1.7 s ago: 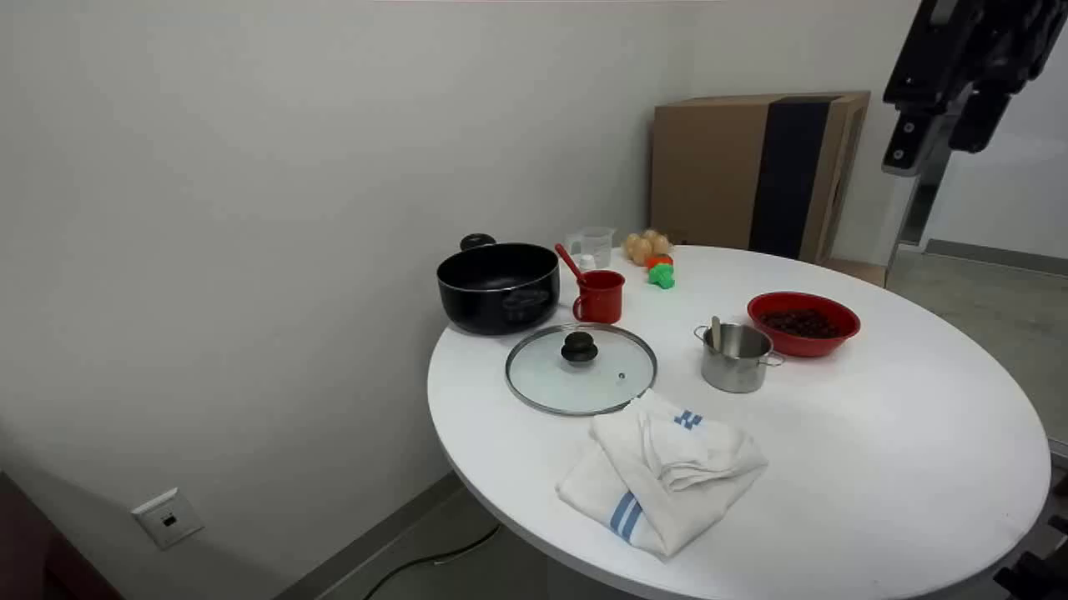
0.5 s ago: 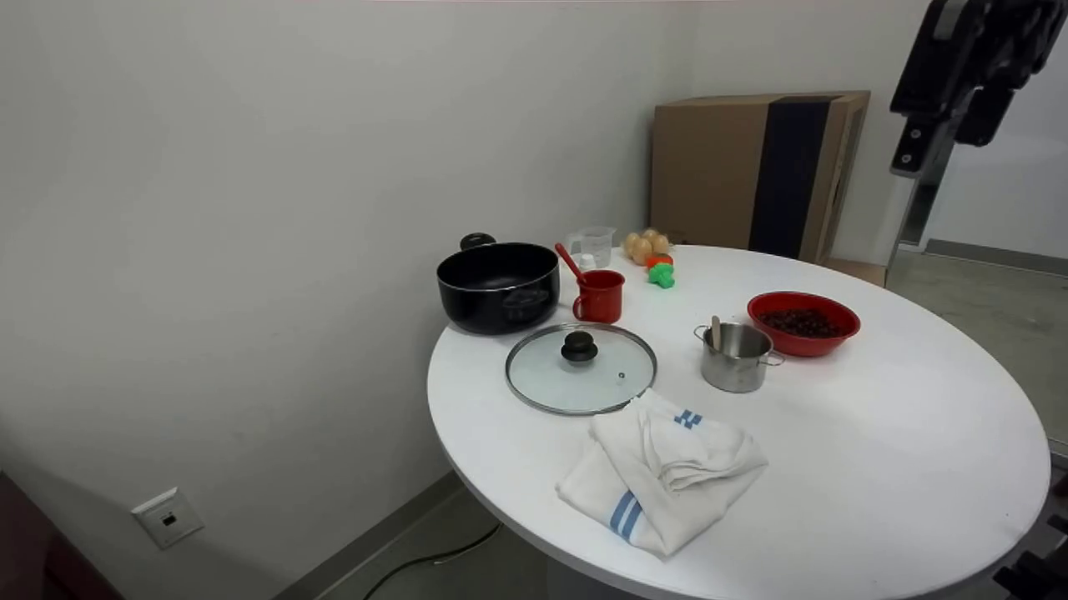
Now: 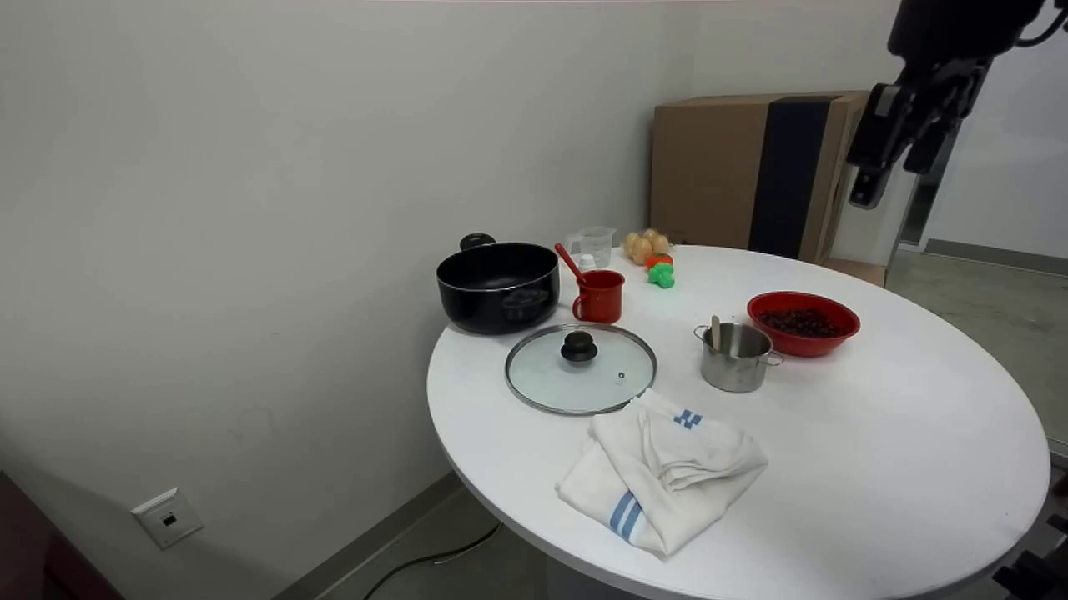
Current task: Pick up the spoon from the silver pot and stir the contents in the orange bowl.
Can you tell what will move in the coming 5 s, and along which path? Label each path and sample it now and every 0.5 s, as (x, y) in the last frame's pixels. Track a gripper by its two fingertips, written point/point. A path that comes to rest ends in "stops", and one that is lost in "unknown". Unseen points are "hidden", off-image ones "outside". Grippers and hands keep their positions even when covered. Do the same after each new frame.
gripper: (914, 169)/(864, 204) (833, 195)/(793, 220) (785, 222)/(750, 245) (780, 258)/(748, 284) (781, 263)/(750, 289) (782, 268)/(753, 296) (767, 276)/(740, 307) (732, 276)/(704, 306) (732, 297)/(702, 327) (725, 312)/(708, 330) (714, 317)/(713, 319)

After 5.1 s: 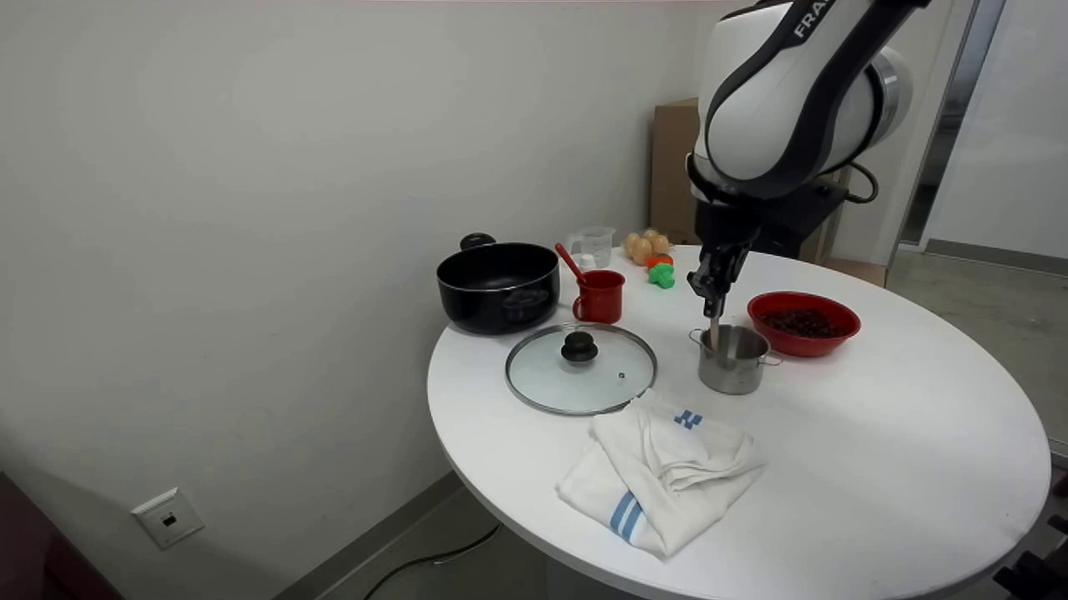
wooden spoon: (714, 338) (710, 319) (724, 287) (775, 274) (819, 279) (836, 297) (825, 297) (814, 300) (819, 302) (827, 299) (799, 288)
gripper: (713, 316)/(712, 317) (708, 296)/(706, 297) (727, 256)/(725, 258) (771, 225)/(769, 226) (837, 247)/(835, 248) (847, 265)/(845, 266) (839, 265)/(837, 265) (823, 268)/(821, 269) (831, 275)/(830, 276) (846, 267)/(844, 268) (821, 253)/(819, 254)

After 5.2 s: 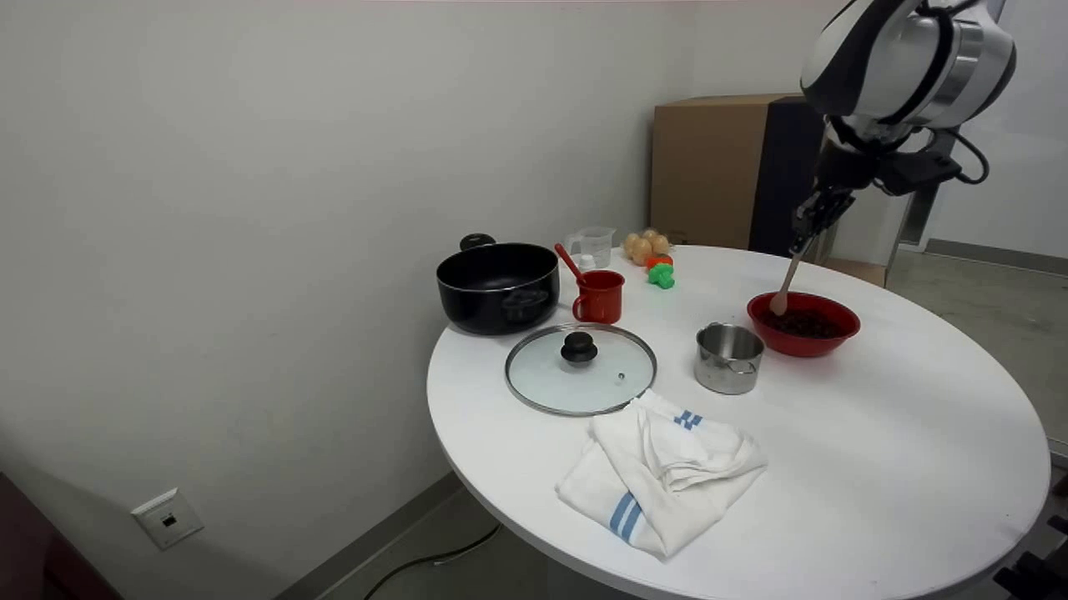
wooden spoon: (788, 283) (738, 294) (721, 323) (727, 315) (732, 306) (736, 299) (742, 306) (795, 306) (816, 303) (793, 309) (778, 315)
red-orange bowl with dark contents: (803, 323) (759, 320) (708, 327) (725, 328) (742, 329) (756, 330) (739, 327) (752, 329) (769, 332) stops
small silver pot: (729, 358) (730, 361) (734, 375) (743, 378) (751, 381) stops
gripper: (799, 254)/(797, 255) (739, 262)/(738, 263) (736, 296)/(735, 296) (800, 292)/(798, 292) (798, 274)/(797, 275) (749, 271)/(747, 272) (745, 278)/(744, 279) (827, 280)/(826, 281) (834, 266)/(832, 267) (789, 272)/(788, 273) (796, 289)/(795, 290)

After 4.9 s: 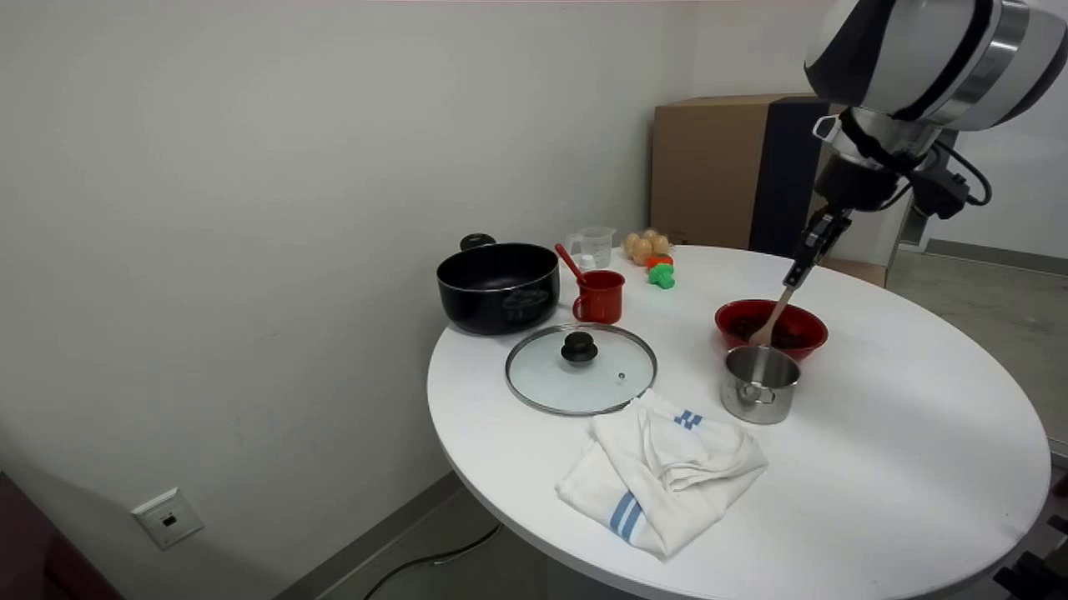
wooden spoon: (774, 315) (801, 314) (806, 298) (782, 283) (763, 290) (764, 312) (767, 321) (771, 331) (779, 328) (792, 322) (781, 298)
gripper: (792, 287)/(791, 288) (823, 285)/(821, 285) (825, 270)/(824, 270) (801, 253)/(799, 254) (773, 257)/(772, 258) (790, 289)/(789, 290) (801, 293)/(800, 295) (789, 302)/(788, 303) (799, 297)/(798, 298) (812, 290)/(812, 291) (801, 268)/(800, 270)

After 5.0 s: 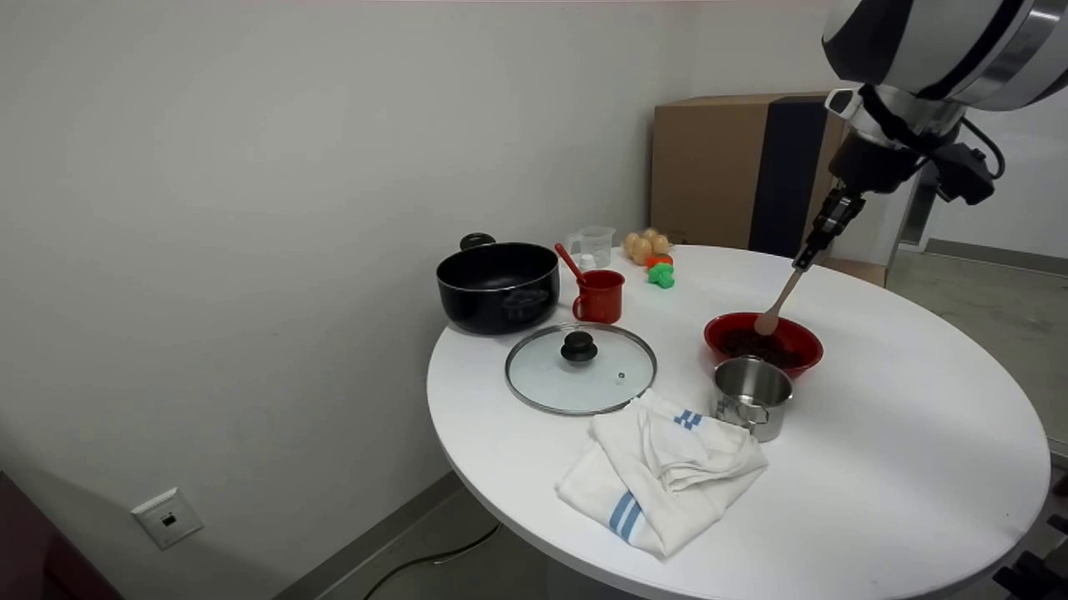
wooden spoon: (781, 298) (768, 307) (769, 324) (772, 331) (773, 345) (776, 331) (759, 325) (741, 321) (737, 320) (750, 321) (779, 318)
gripper: (801, 268)/(800, 270) (785, 273)/(784, 274) (786, 296)/(786, 297) (789, 302)/(788, 303) (791, 316)/(791, 317) (792, 304)/(791, 305) (788, 293)/(787, 294) (762, 288)/(761, 289) (738, 293)/(737, 295) (767, 297)/(766, 299) (803, 295)/(802, 296)

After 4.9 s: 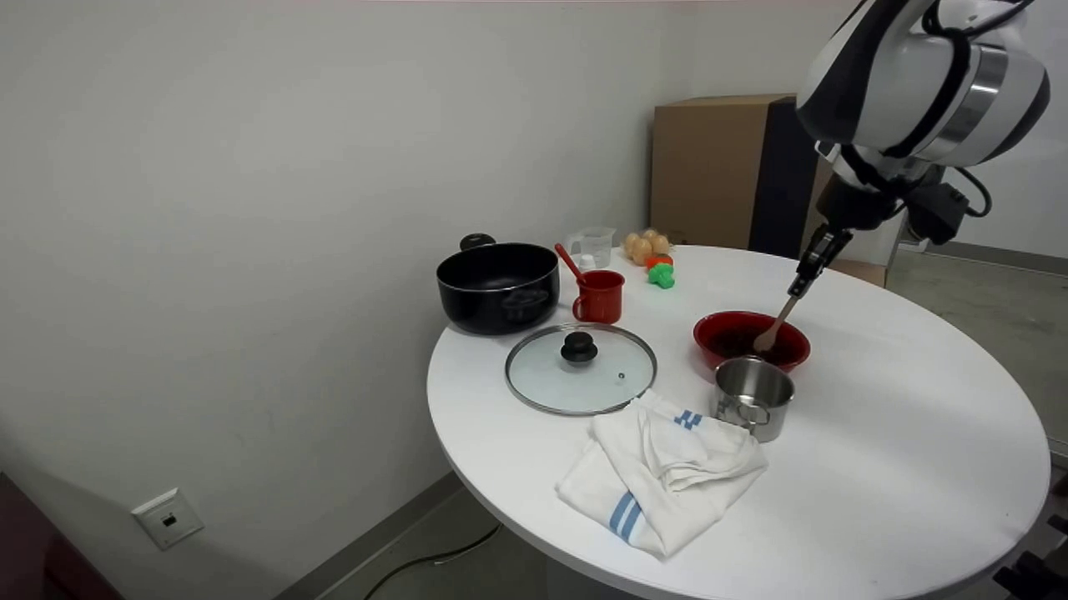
wooden spoon: (778, 320) (784, 312) (748, 300) (745, 310) (747, 324) (750, 335) (752, 318) (743, 307) (715, 310) (691, 323) (703, 340)
red-orange bowl with dark contents: (751, 345) (756, 343) (756, 343) (747, 344) (737, 346) (728, 347) (730, 345) (731, 343) (731, 343) (714, 345) (702, 349)
gripper: (797, 296)/(796, 297) (803, 286)/(802, 287) (764, 270)/(763, 271) (736, 283)/(735, 284) (741, 315)/(740, 316) (770, 309)/(770, 311) (786, 292)/(785, 293) (760, 278)/(759, 279) (728, 282)/(727, 284) (702, 293)/(701, 294) (717, 321)/(716, 322)

